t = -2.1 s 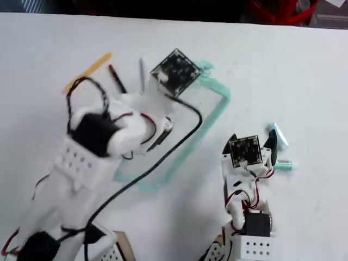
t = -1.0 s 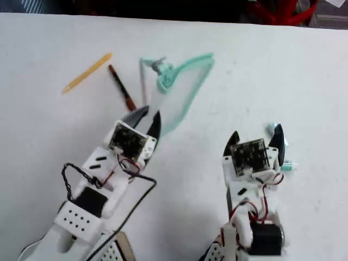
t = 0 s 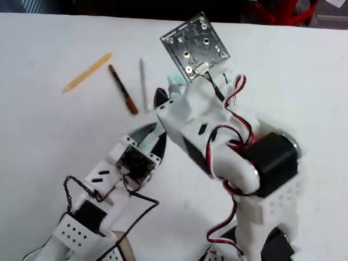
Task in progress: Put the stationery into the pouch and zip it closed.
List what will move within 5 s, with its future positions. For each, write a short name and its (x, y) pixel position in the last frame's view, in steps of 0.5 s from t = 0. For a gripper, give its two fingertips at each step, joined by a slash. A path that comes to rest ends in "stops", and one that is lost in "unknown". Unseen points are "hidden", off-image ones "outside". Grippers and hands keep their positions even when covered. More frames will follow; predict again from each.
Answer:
clear zip pouch with teal trim: (181, 113) (181, 113) (182, 114) (182, 114) (181, 115) (179, 115) (178, 115) (178, 116) (177, 119) (176, 122) (174, 124)
left gripper: (157, 122)/(166, 131) (157, 123)/(166, 132) (158, 123)/(166, 132) (156, 122)/(167, 133) (148, 116)/(170, 130) (155, 116)/(174, 133) (161, 116)/(178, 133) (160, 119)/(176, 134) (155, 123)/(171, 136) (150, 127)/(165, 137) (149, 129)/(163, 138)
right gripper: (159, 88)/(186, 78) (164, 97)/(187, 89) (164, 105)/(185, 98) (165, 98)/(180, 93) (161, 96)/(175, 92) (156, 102)/(170, 97) (156, 103)/(170, 98) (160, 99)/(175, 95) (166, 93)/(180, 90) (171, 87)/(186, 85) (168, 90)/(183, 86)

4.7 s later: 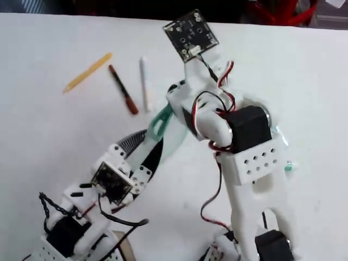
clear zip pouch with teal trim: (175, 123) (174, 125) (172, 126) (173, 127) (173, 129) (174, 131) (174, 133) (174, 136) stops
left gripper: (148, 129)/(163, 138) (149, 129)/(163, 139) (149, 129)/(163, 140) (151, 130)/(165, 140) (153, 131)/(167, 142) (155, 133)/(168, 144) (157, 134)/(169, 146) (158, 135)/(174, 153) (160, 137)/(180, 160) (161, 137)/(180, 158) (161, 136)/(175, 151)
right gripper: (173, 85)/(188, 83) (165, 93)/(180, 89) (156, 101)/(172, 95) (163, 102)/(179, 98) (166, 106)/(181, 102) (162, 112)/(178, 107) (159, 119)/(174, 113) (160, 124)/(175, 117) (163, 129)/(178, 121) (168, 126)/(184, 118) (176, 118)/(192, 111)

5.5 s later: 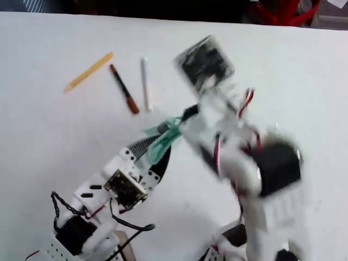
right gripper: (184, 110)/(200, 103) (188, 142)/(198, 109) (177, 134)/(179, 103) (173, 127)/(174, 107) (168, 125)/(169, 110) (170, 126)/(170, 116) (176, 121)/(178, 114) (186, 112)/(189, 102) (186, 116)/(187, 102) (178, 123)/(176, 109) (173, 127)/(172, 116)

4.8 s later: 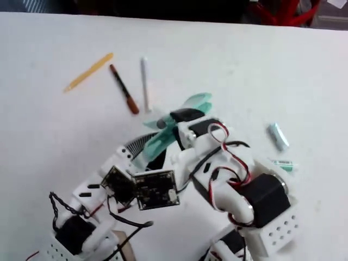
clear zip pouch with teal trim: (172, 133) (175, 135) (174, 132) (173, 132) (171, 132) (169, 130) (165, 128) (170, 137) (181, 164) (165, 150) (149, 136)
left gripper: (158, 133)/(167, 144) (163, 134)/(171, 145) (158, 133)/(167, 143) (158, 132)/(167, 143) (157, 132)/(167, 143) (155, 132)/(165, 141) (153, 131)/(163, 140) (159, 138)/(170, 149) (177, 158)/(188, 176) (166, 148)/(176, 164) (155, 138)/(164, 152)
right gripper: (173, 127)/(170, 113) (174, 127)/(175, 120) (191, 111)/(193, 105) (185, 114)/(188, 102) (180, 118)/(184, 98) (170, 117)/(172, 98) (156, 114)/(157, 101) (157, 121)/(158, 115) (189, 131)/(192, 127) (181, 124)/(185, 119) (173, 116)/(178, 112)

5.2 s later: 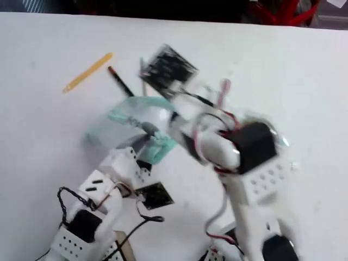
clear zip pouch with teal trim: (142, 130) (143, 133) (143, 135) (144, 135) (145, 136) (149, 132) (159, 132) (166, 138) (165, 136) (155, 132) (140, 125)
left gripper: (151, 134)/(159, 147) (154, 138)/(162, 150) (155, 139)/(163, 151) (155, 140)/(163, 152) (158, 142)/(165, 153) (157, 137)/(165, 149) (155, 135)/(164, 147) (153, 139)/(162, 151) (152, 138)/(161, 149) (138, 133)/(151, 139) (117, 126)/(135, 125)
right gripper: (170, 113)/(175, 109) (136, 111)/(141, 108) (136, 131)/(142, 127) (142, 128)/(147, 123) (148, 133)/(153, 129) (161, 118)/(166, 114) (172, 103)/(178, 98) (175, 87)/(181, 82) (196, 67)/(201, 63) (231, 80)/(243, 77) (264, 106)/(285, 106)

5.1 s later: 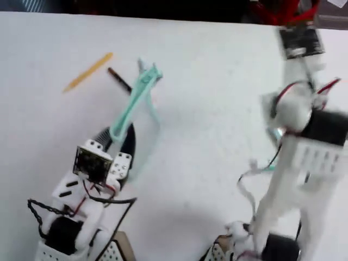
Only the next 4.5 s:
light blue eraser: (278, 136) hidden hidden hidden hidden (126, 83) (124, 85) (120, 87) (130, 88) (140, 89)
left gripper: (113, 125)/(132, 122) (113, 125)/(135, 122) (112, 125)/(138, 122) (112, 125)/(141, 122) stops
right gripper: (270, 111)/(294, 111) (270, 120)/(292, 120) (270, 130)/(291, 128) (270, 139)/(290, 136) (200, 113)/(218, 107) (130, 87)/(146, 78) (113, 84)/(129, 74) (110, 86)/(125, 77) (136, 84)/(165, 68) (163, 81)/(206, 59)

